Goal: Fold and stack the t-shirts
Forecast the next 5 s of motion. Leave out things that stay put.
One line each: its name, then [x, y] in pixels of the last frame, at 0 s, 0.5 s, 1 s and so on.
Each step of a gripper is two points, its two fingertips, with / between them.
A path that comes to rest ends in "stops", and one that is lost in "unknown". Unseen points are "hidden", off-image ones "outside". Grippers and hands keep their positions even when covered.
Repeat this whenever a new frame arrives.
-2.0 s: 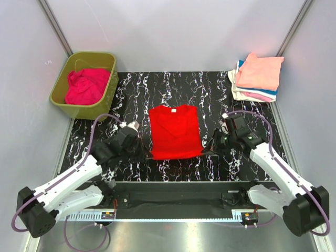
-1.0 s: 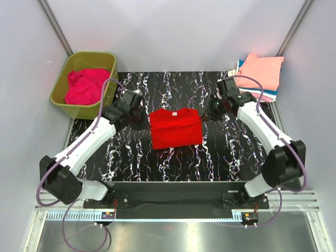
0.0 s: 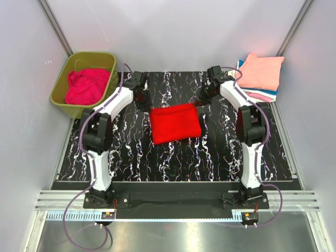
red t-shirt: [175, 123] [173, 123] [173, 123] [173, 123] [173, 123] [173, 123] [173, 123] [174, 122] [189, 112] [205, 100] [221, 86]
left gripper: [152, 109]/[150, 111] [151, 99]/[135, 103] [155, 117]/[145, 120] [158, 133]/[151, 135] [157, 128]/[148, 131] [144, 119]/[136, 123] [122, 131]/[118, 140] [109, 136]/[105, 147] [98, 125]/[102, 144] [94, 125]/[102, 146] [94, 129]/[103, 150]
right gripper: [194, 103]/[196, 106] [196, 93]/[207, 100] [191, 119]/[198, 120] [191, 130]/[197, 132] [187, 118]/[196, 125] [191, 105]/[202, 111] [188, 111]/[197, 117] [190, 116]/[194, 117] [203, 102]/[205, 103] [218, 88]/[220, 90] [233, 75]/[235, 77]

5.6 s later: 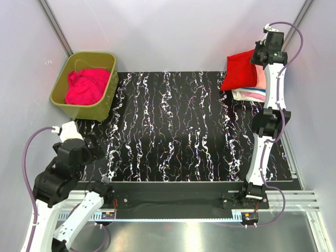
red t-shirt: [240, 70] [243, 65] [250, 60] [255, 63] [256, 65] [258, 68] [262, 69] stops
right gripper: [250, 60]/[253, 62] [251, 53]/[253, 55] [258, 45]/[260, 48] [266, 48]/[268, 51] [271, 54]/[273, 57] [276, 60]/[278, 63] [281, 63]/[283, 67] [276, 61]/[281, 66] [290, 47]/[298, 54] [279, 49]/[285, 58] [265, 62]/[271, 71]

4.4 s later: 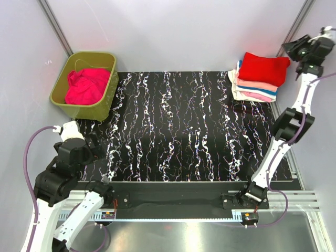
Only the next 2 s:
right gripper: [283, 45]/[289, 55] [265, 63]/[272, 71] [263, 56]/[267, 67] [219, 100]/[227, 107] [193, 133]/[203, 139]

